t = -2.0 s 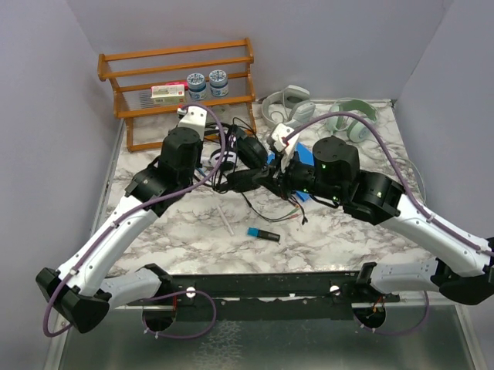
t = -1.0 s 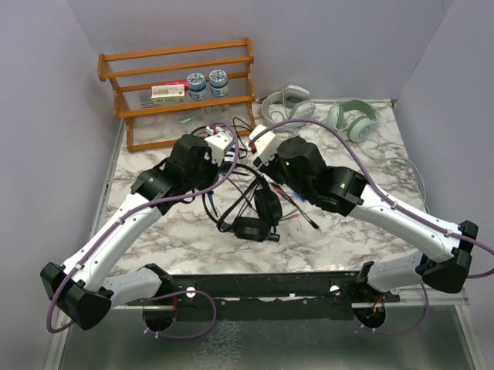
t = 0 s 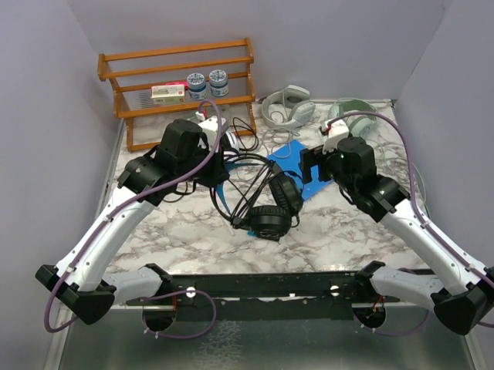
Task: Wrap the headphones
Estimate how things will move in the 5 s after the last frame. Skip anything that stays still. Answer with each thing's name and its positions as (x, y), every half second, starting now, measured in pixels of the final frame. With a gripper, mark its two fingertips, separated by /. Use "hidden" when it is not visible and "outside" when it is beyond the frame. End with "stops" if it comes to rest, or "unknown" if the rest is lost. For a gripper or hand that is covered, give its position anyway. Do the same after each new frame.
black and blue headphones: (257, 197) (265, 181) (270, 174) (273, 170) (275, 169) (268, 171) (260, 171) (260, 166) (268, 168) (282, 175) (298, 180)
robot's left gripper: (227, 175)/(230, 176) (234, 164)/(236, 165) (242, 154)/(244, 154) (243, 153)/(246, 154) (252, 159)/(254, 159) (237, 180)/(239, 178) (229, 183)/(231, 182) (236, 178)/(238, 176) (242, 183)/(243, 182) (260, 192)/(262, 191) (268, 189)/(271, 188)
robot's right gripper: (301, 164)/(329, 154) (310, 178)/(331, 170) (294, 182)/(307, 170) (296, 174)/(300, 170) (286, 183)/(287, 182) (264, 200)/(264, 200) (251, 201)/(251, 201) (277, 137)/(277, 137) (279, 104)/(279, 104) (277, 93)/(277, 93) (277, 120)/(277, 120)

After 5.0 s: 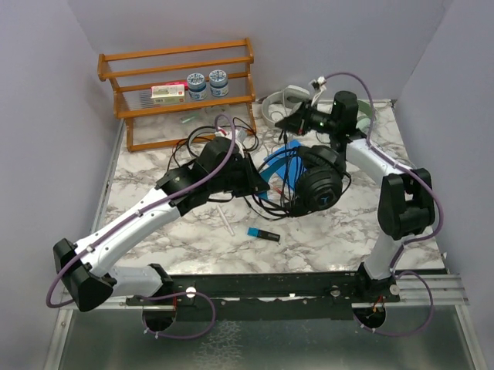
black and blue headphones: (299, 180) (283, 182) (249, 190) (221, 196) (198, 197) (175, 198) (156, 201) (140, 203) (130, 205) stops
robot's left gripper: (268, 188)/(270, 188) (252, 184)/(254, 183) (223, 197)/(225, 195) (191, 216)/(193, 214) (163, 216)/(164, 214) (157, 235)/(158, 233) (142, 235)/(143, 233) (123, 243)/(123, 238) (108, 233)/(114, 206) (104, 217)/(121, 193) (129, 165)/(156, 150)
robot's right gripper: (277, 124)/(277, 124) (263, 180)/(263, 180) (239, 215)/(239, 215) (225, 220)/(225, 220) (201, 218)/(201, 218) (197, 232)/(198, 232) (209, 235)/(214, 235) (224, 223)/(231, 221) (240, 218)/(250, 214) (249, 215)/(260, 210) (263, 212)/(275, 206)

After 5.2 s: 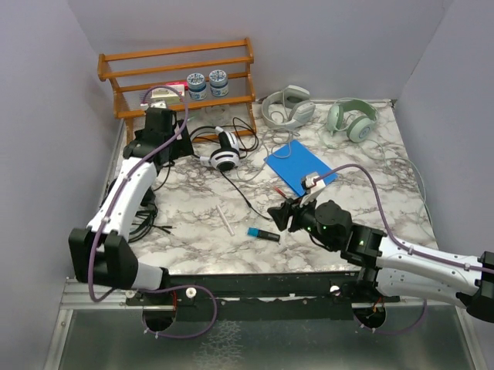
white and black headphones: (215, 149) (215, 149) (215, 149) (222, 151) (252, 124) (285, 93) (282, 84) (262, 84) (259, 125) (246, 172) (242, 189)
robot's left gripper: (158, 155)/(186, 148) (164, 150)/(190, 144) (175, 153)/(196, 146) (188, 154)/(190, 153) (217, 103)/(220, 103) (254, 51)/(257, 51) (261, 52)/(263, 52) (230, 55)/(232, 54) (229, 107)/(231, 106) (220, 183)/(222, 182) (215, 205)/(216, 203)
robot's right gripper: (268, 209)/(281, 203) (277, 208)/(290, 203) (284, 203)/(298, 198) (286, 201)/(300, 195) (285, 197)/(299, 191) (284, 193)/(303, 183) (279, 189)/(305, 179) (312, 171)/(343, 169) (327, 127)/(357, 132) (312, 171)/(336, 172) (309, 185)/(330, 185)

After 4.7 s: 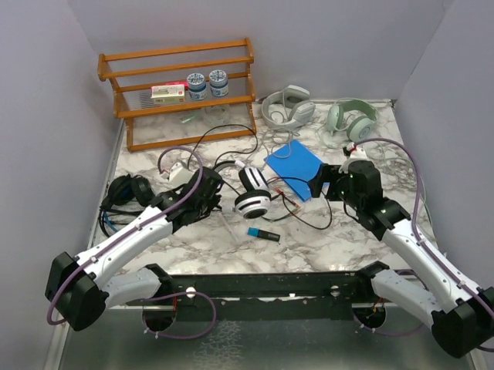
white and black headphones: (240, 190) (243, 189) (245, 189) (246, 189) (246, 189) (246, 189) (246, 188) (238, 183) (241, 173) (256, 152) (264, 156)
robot's left gripper: (215, 198)/(216, 197) (217, 208)/(219, 204) (209, 206)/(226, 188) (204, 195)/(228, 199) (205, 192)/(226, 196) (210, 192)/(223, 193) (213, 191)/(216, 191) (204, 186)/(206, 185) (202, 176)/(205, 176) (216, 156)/(219, 155) (237, 163)/(239, 162)
robot's right gripper: (309, 182)/(332, 183) (309, 184)/(331, 184) (311, 184)/(332, 183) (309, 184)/(330, 184) (311, 181)/(332, 180) (311, 181)/(332, 180) (307, 184)/(327, 182) (298, 183)/(318, 179) (299, 181)/(318, 176) (299, 185)/(316, 175) (298, 177)/(317, 167)

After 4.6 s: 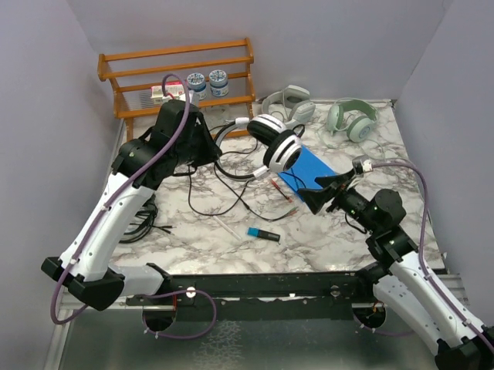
white and black headphones: (259, 147) (265, 158) (271, 169) (277, 182) (277, 203) (290, 204) (305, 153) (280, 92) (260, 97) (259, 101) (250, 117)
robot's left gripper: (219, 153)/(222, 153) (238, 164)/(241, 164) (244, 161)/(246, 161) (237, 169)/(240, 169) (242, 187)/(245, 188) (260, 183)/(262, 184) (280, 145)/(282, 145) (249, 105)/(250, 104) (217, 106)/(219, 105) (226, 110)/(228, 109) (206, 122)/(209, 121)
robot's right gripper: (298, 188)/(315, 178) (300, 173)/(320, 163) (306, 169)/(321, 161) (330, 136)/(330, 136) (317, 113)/(317, 112) (305, 116)/(305, 115) (289, 150)/(290, 149) (276, 182)/(276, 182) (271, 181)/(271, 181) (265, 186)/(265, 186) (269, 174)/(270, 174)

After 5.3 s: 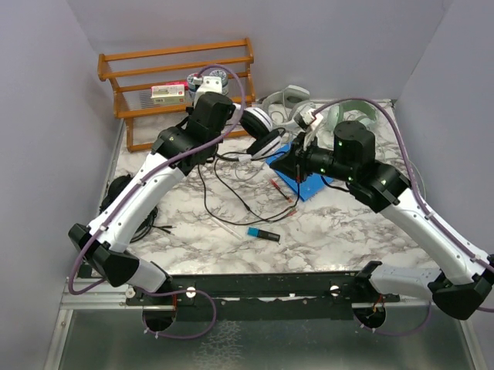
white and black headphones: (246, 133) (245, 159) (255, 189) (268, 191) (283, 180) (299, 148) (295, 113) (265, 94) (246, 120) (247, 148) (249, 169)
robot's left gripper: (203, 127)/(206, 127) (213, 144)/(215, 145) (228, 164)/(231, 166) (237, 174)/(239, 175) (254, 155)/(256, 156) (255, 131)/(258, 131) (247, 110)/(249, 109) (225, 101)/(227, 99) (201, 118)/(204, 117) (205, 132)/(208, 132) (217, 150)/(219, 151)
robot's right gripper: (270, 164)/(271, 164) (282, 156)/(283, 155) (281, 149)/(283, 148) (285, 160)/(290, 157) (272, 170)/(279, 164) (263, 191)/(265, 181) (258, 223)/(257, 212) (267, 223)/(266, 219) (271, 209)/(271, 208) (272, 174)/(272, 173) (283, 160)/(284, 159)

